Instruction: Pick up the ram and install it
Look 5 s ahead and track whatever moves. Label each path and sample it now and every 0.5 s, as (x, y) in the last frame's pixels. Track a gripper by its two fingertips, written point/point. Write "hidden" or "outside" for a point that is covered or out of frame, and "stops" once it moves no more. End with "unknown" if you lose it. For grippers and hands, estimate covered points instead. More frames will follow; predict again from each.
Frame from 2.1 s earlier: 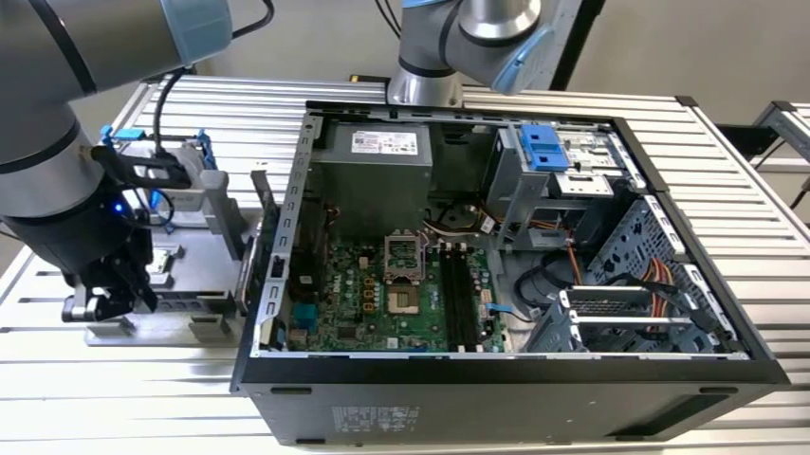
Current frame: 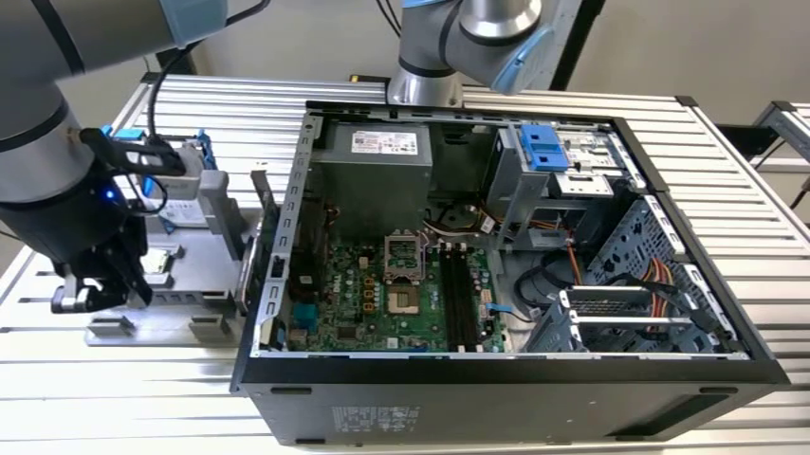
RAM stick: (142, 300) (140, 297) (139, 296) (138, 294) (136, 293) (134, 290) (133, 288) (131, 287) (130, 285) stops
gripper: (140, 299)/(140, 299) (138, 298)/(138, 298) (137, 296)/(137, 296) (136, 294)/(136, 294) (134, 293)/(134, 293) (133, 290)/(133, 290) (131, 288)/(131, 288) (130, 287)/(130, 287) (129, 286)/(129, 286) stops

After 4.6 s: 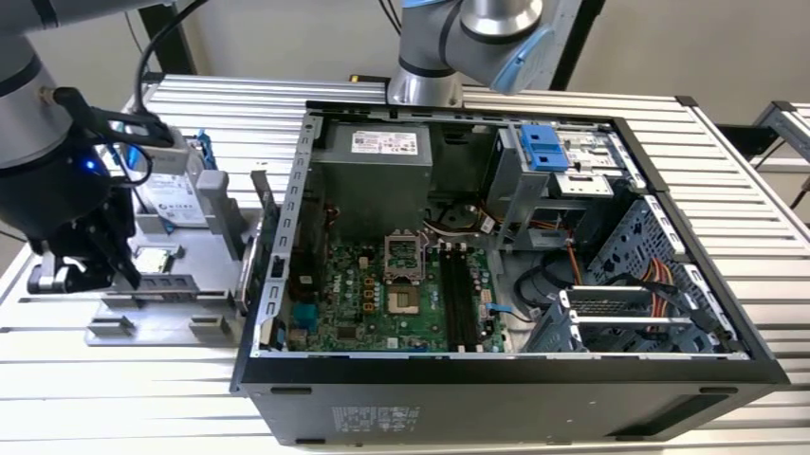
RAM stick: (128, 283) (126, 281) (125, 278) (123, 276) (121, 274) (119, 272) (117, 270) (114, 268) (112, 266) stops
gripper: (127, 284)/(127, 284) (125, 281)/(125, 281) (124, 278)/(124, 278) (122, 276)/(122, 276) (120, 274)/(120, 274) (119, 272)/(119, 272) (117, 270)/(117, 270) (116, 268)/(116, 268) (114, 266)/(114, 266) stops

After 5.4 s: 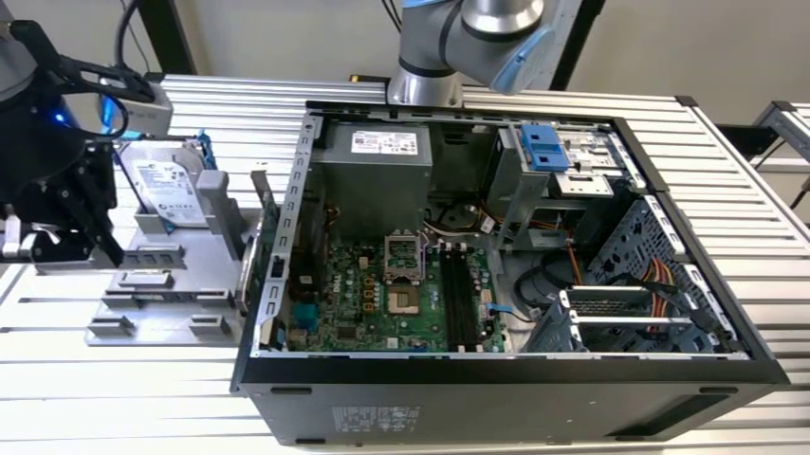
RAM stick: (108, 259) (106, 257) (104, 254) (103, 252) (100, 249) (97, 247) (94, 245) (91, 242) (88, 239) (86, 236) (83, 234)
gripper: (109, 260)/(109, 260) (107, 257)/(107, 257) (106, 254)/(106, 254) (103, 252)/(103, 252) (101, 249)/(101, 249) (99, 246)/(99, 246) (98, 244)/(98, 244) (96, 241)/(96, 241) (93, 238)/(93, 238) (91, 235)/(91, 235) (89, 232)/(89, 232)

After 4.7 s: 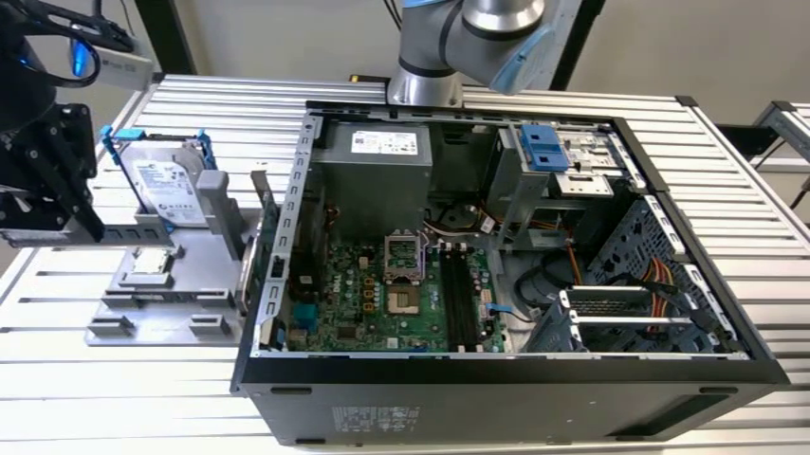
RAM stick: (85, 235) (81, 233) (78, 229) (75, 226) (71, 222) (68, 218) (66, 216) (63, 213) (61, 210) (58, 207) (56, 204)
gripper: (90, 234)/(90, 234) (88, 231)/(88, 231) (85, 227)/(85, 227) (83, 224)/(83, 224) (80, 221)/(80, 221) (78, 218)/(78, 218) (76, 215)/(76, 215) (73, 212)/(73, 212) (71, 209)/(71, 209) (69, 206)/(69, 206) (66, 202)/(66, 202)

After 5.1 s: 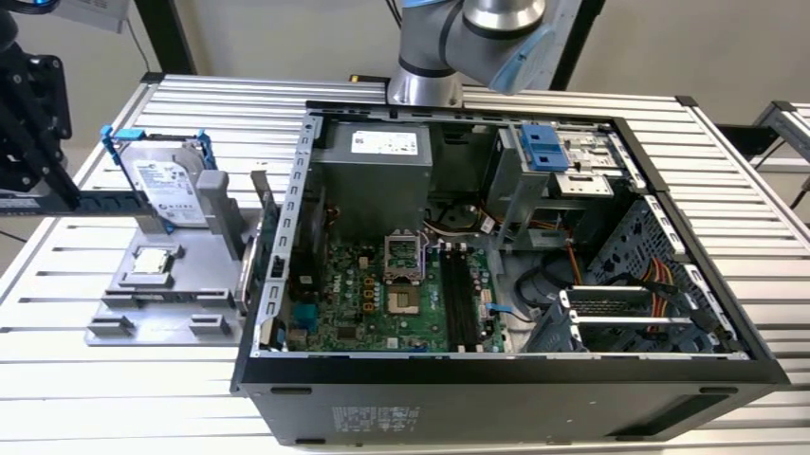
RAM stick: (56, 203) (54, 202) (53, 200) (52, 199) (52, 198) (51, 197) (50, 195) (48, 193) (46, 189) stops
gripper: (66, 202)/(66, 202) (65, 200)/(65, 200) (63, 198)/(63, 198) (61, 196)/(61, 196) (61, 195)/(61, 195) (60, 194)/(60, 194) (59, 193)/(59, 193) (57, 190)/(57, 190) (54, 186)/(54, 186) stops

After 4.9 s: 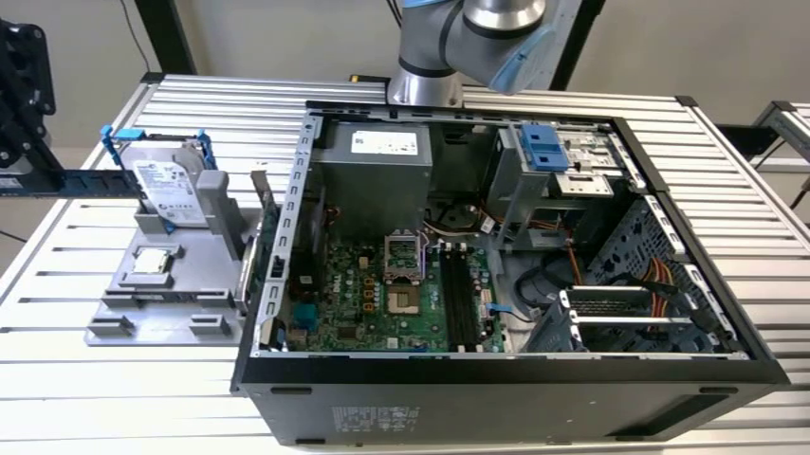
RAM stick: (43, 183) (46, 183) (52, 183) (62, 183) (71, 183) (81, 183) (90, 183) (98, 184) (107, 184) (116, 184) (123, 185)
gripper: (51, 182)/(51, 182) (51, 182)/(51, 182) (57, 182)/(57, 182) (67, 182)/(67, 182) (78, 182)/(78, 182) (89, 183)/(89, 183) (101, 183)/(101, 183) (111, 183)/(111, 183) (121, 183)/(121, 183) (129, 183)/(129, 183) (136, 184)/(136, 184)

